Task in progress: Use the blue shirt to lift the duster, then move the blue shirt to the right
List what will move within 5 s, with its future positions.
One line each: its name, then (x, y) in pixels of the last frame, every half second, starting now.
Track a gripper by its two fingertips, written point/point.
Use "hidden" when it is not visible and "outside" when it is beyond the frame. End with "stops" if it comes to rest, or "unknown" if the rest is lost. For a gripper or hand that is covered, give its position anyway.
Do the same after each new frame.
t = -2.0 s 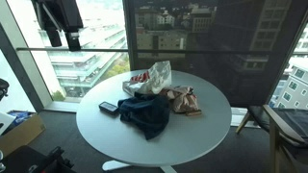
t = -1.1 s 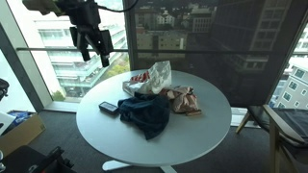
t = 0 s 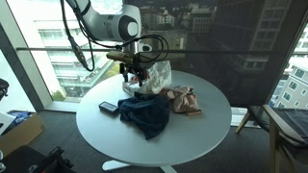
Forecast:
blue shirt: (146, 114) (146, 114) (146, 114) (146, 114) (146, 114) (145, 114) (145, 114) (145, 114) (141, 113) (132, 112) (130, 112)
gripper: (141, 87)/(127, 83) (141, 88)/(128, 84) (132, 98)/(121, 92) (131, 101)/(121, 97) (134, 105)/(124, 101) (129, 109)/(124, 107) (124, 106)/(123, 106) (127, 98)/(127, 98) (117, 97)/(116, 97) (100, 93)/(99, 93) (96, 92)/(96, 92)

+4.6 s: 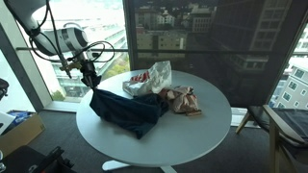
blue shirt: (130, 112) (130, 112) (130, 112) (129, 112) (129, 112) (130, 112) (130, 112) (130, 112) (130, 112) (130, 105) (129, 95)
gripper: (97, 93)/(96, 93) (97, 91)/(97, 91) (99, 92)/(99, 92) (97, 98)/(92, 98) (107, 99)/(96, 99) (109, 101)/(96, 101) (111, 107)/(98, 107) (111, 111)/(102, 111) (111, 110)/(102, 109) (114, 96)/(106, 95) (117, 76)/(111, 75)

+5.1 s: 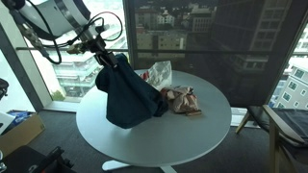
blue shirt: (129, 94) (125, 86) (121, 79) (118, 72) (115, 91) (115, 114) stops
gripper: (117, 72)/(111, 72) (113, 38)/(110, 39) (113, 18)/(111, 21) (113, 20)/(111, 24) outside/(88, 1) (86, 6)/(83, 10) (107, 53)/(102, 54) (110, 79)/(103, 79) (112, 88)/(102, 87) (128, 96)/(117, 94) (127, 111)/(116, 108)

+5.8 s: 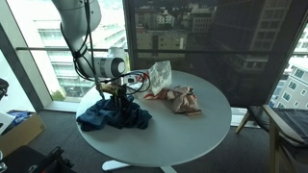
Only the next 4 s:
blue shirt: (115, 114) (120, 105) (123, 93) (125, 71) (128, 72) (141, 102) (147, 124) (146, 132) (145, 135)
gripper: (123, 114)/(120, 113) (123, 95)/(121, 94) (122, 69)/(120, 68) (114, 39)/(112, 39) (123, 32)/(122, 32) (143, 73)/(142, 72) (147, 98)/(146, 97) (145, 116)/(144, 114) (142, 116)/(140, 112)

